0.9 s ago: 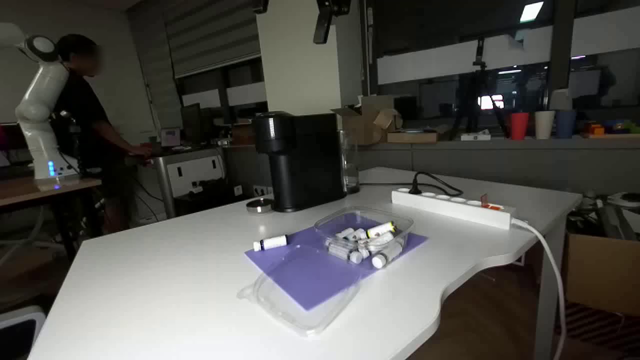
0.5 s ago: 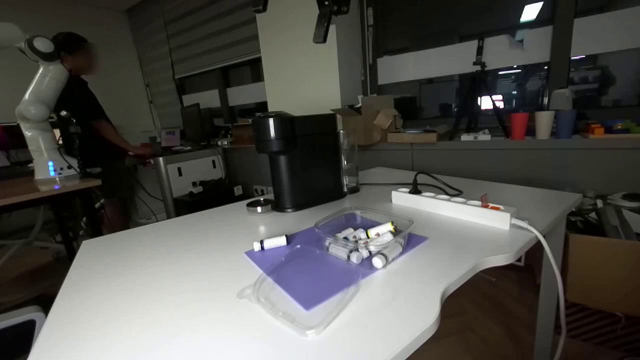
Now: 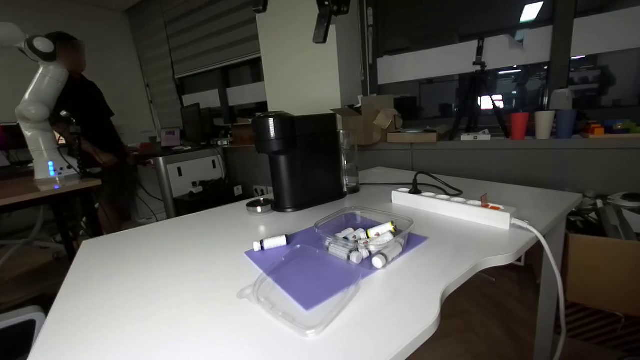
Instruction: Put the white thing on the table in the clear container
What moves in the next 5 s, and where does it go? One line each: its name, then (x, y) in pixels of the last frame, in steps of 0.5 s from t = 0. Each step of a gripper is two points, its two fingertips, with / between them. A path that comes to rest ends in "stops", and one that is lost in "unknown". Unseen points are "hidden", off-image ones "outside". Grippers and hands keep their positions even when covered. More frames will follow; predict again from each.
white glue stick: (270, 243) (270, 243) (270, 243) (270, 243) (270, 243) (270, 243) (270, 243) (270, 243) (270, 243) (269, 238) (267, 210)
gripper: (316, 41)/(262, 13) (317, 54)/(267, 29) (317, 108)/(297, 108) (302, 148)/(292, 160) (301, 141)/(292, 153) (294, 147)/(289, 161) (275, 168)/(278, 186) (267, 200)/(270, 218) (267, 231)/(269, 248) (263, 238)/(264, 244) (262, 217)/(262, 222)

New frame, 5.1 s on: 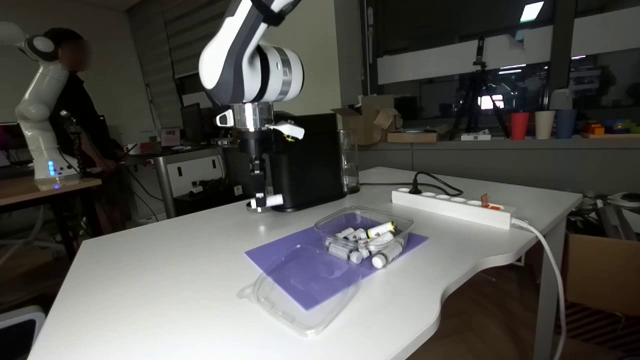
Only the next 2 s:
white glue stick: (266, 201) (302, 187) (337, 173) (367, 193) (350, 233)
gripper: (261, 203)/(262, 207) (279, 162)/(278, 165) (330, 168)/(329, 171) (360, 190)/(360, 195) (347, 189)/(344, 201)

